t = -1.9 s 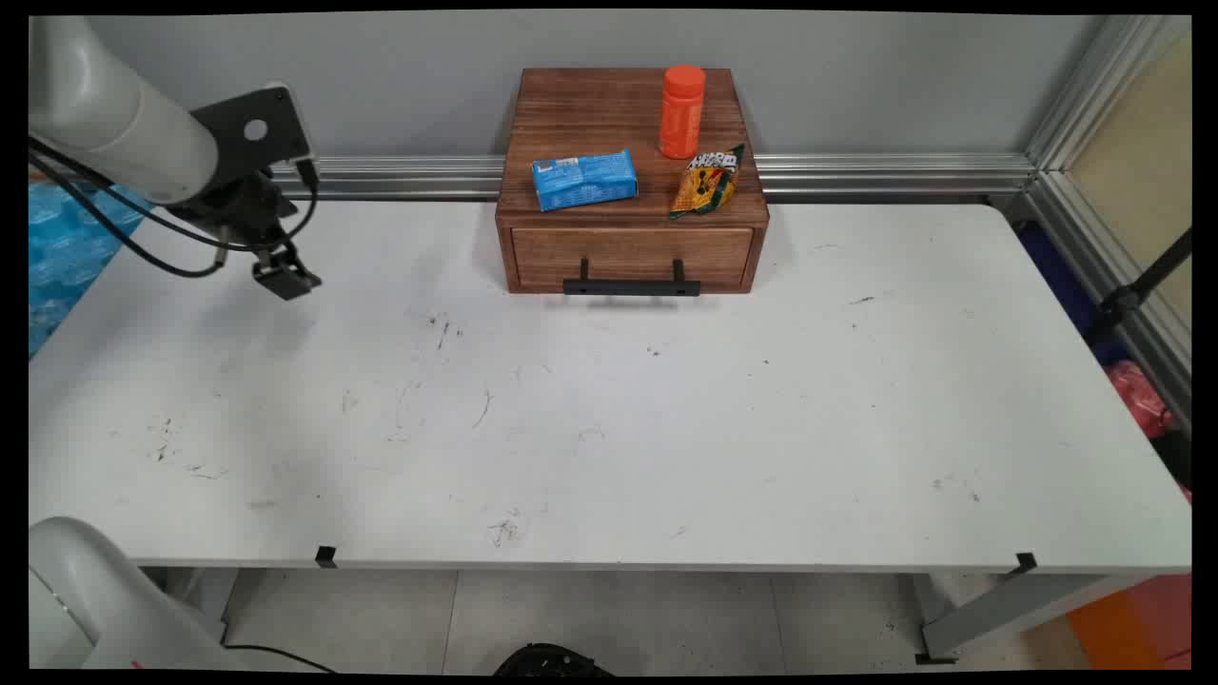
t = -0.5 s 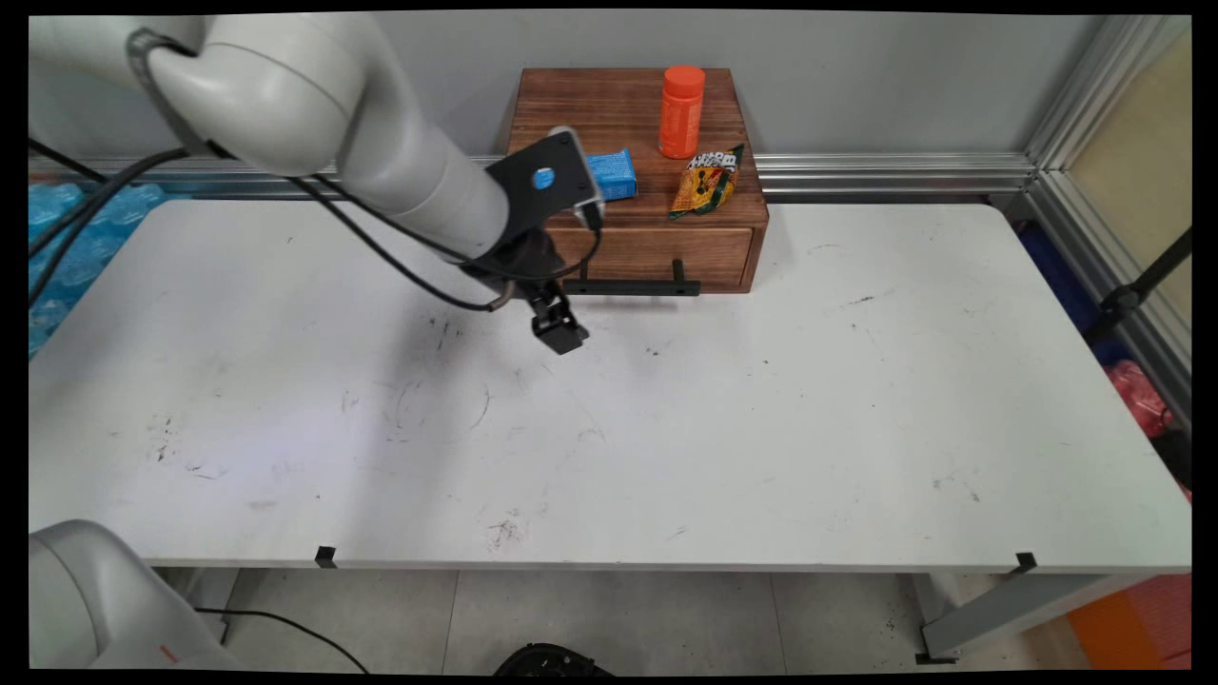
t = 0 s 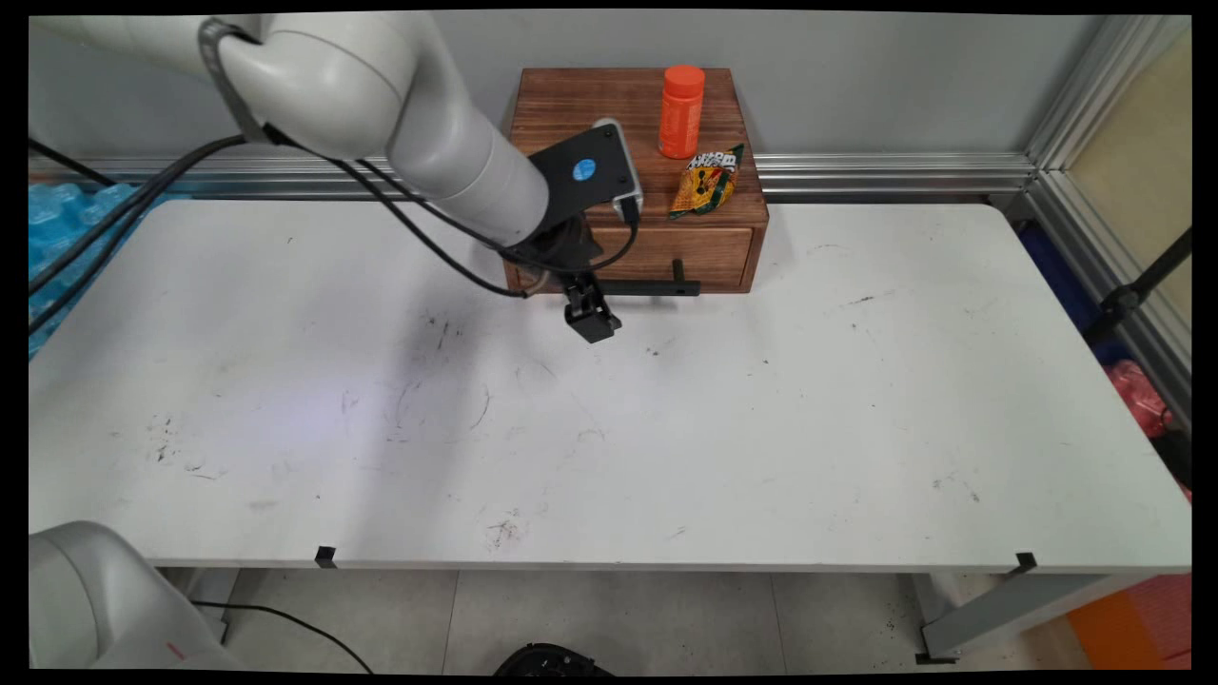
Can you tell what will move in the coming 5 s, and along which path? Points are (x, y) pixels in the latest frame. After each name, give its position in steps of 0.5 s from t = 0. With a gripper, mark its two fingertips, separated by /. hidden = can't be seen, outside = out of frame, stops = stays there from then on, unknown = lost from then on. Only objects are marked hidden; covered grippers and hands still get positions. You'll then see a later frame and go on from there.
black robot gripper: (613, 327)/(590, 278) (629, 323)/(600, 276) (645, 316)/(615, 270) (651, 317)/(621, 271) (649, 322)/(622, 274) (644, 327)/(618, 277) (635, 333)/(611, 280) (626, 338)/(605, 282) (626, 346)/(604, 288) (632, 357)/(610, 297) (638, 368)/(615, 306)

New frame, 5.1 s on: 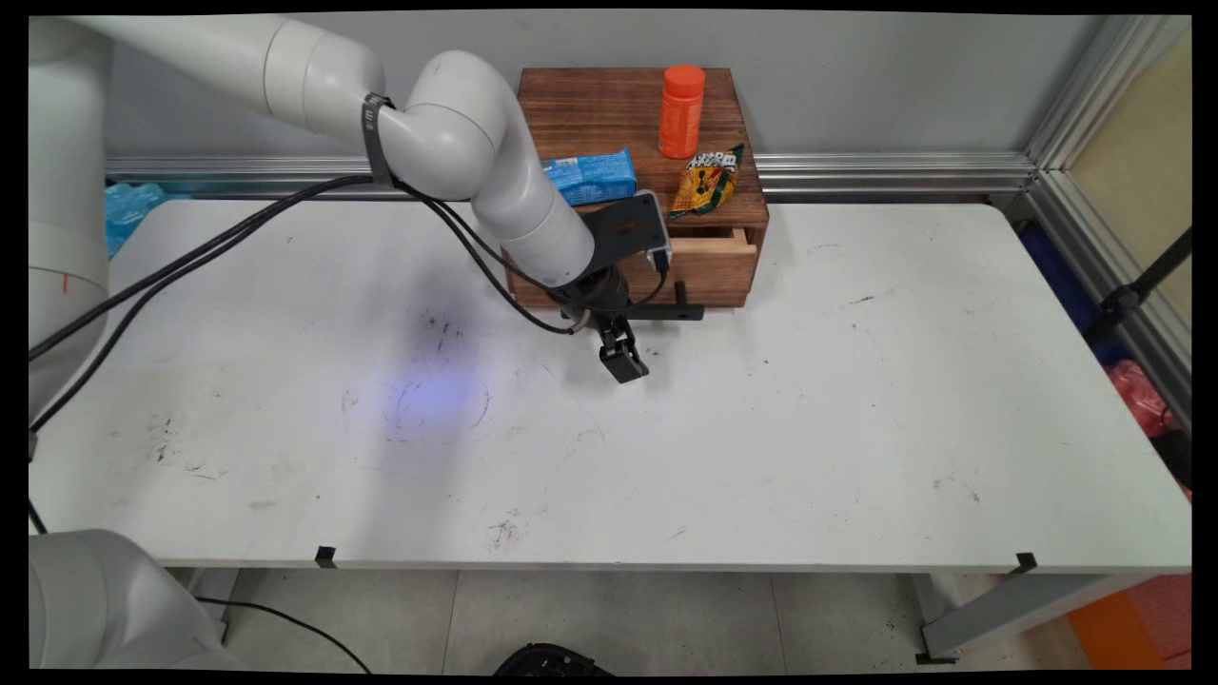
wooden drawer with black handle: (634, 263) (634, 266) (634, 269) (634, 270) (634, 272) (634, 275) (636, 281) (636, 288) (636, 295) (638, 303) (638, 310)
black robot gripper: (639, 371)/(617, 308) (646, 377)/(622, 314) (651, 383)/(627, 320) (654, 386)/(630, 323) (654, 389)/(630, 326) (652, 394)/(627, 331) (648, 403)/(623, 339) (640, 421)/(617, 354) (638, 439)/(615, 369) (639, 457)/(616, 384) (643, 476)/(620, 400)

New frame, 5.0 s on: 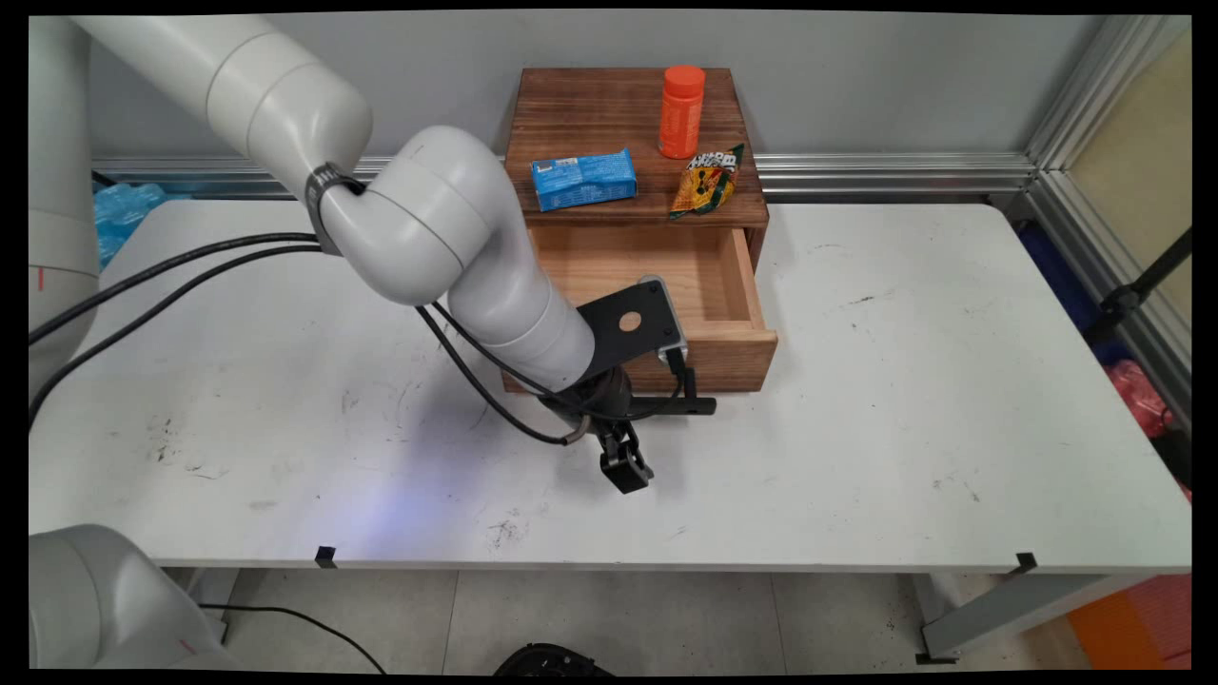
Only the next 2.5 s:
wooden drawer with black handle: (638, 310) (639, 316) (639, 324) (640, 332) (641, 340) (641, 348)
black robot gripper: (643, 476)/(620, 400) (650, 490)/(628, 412) (654, 513)/(631, 431) (651, 532)/(629, 448) (647, 551)/(626, 464) (643, 570)/(622, 480)

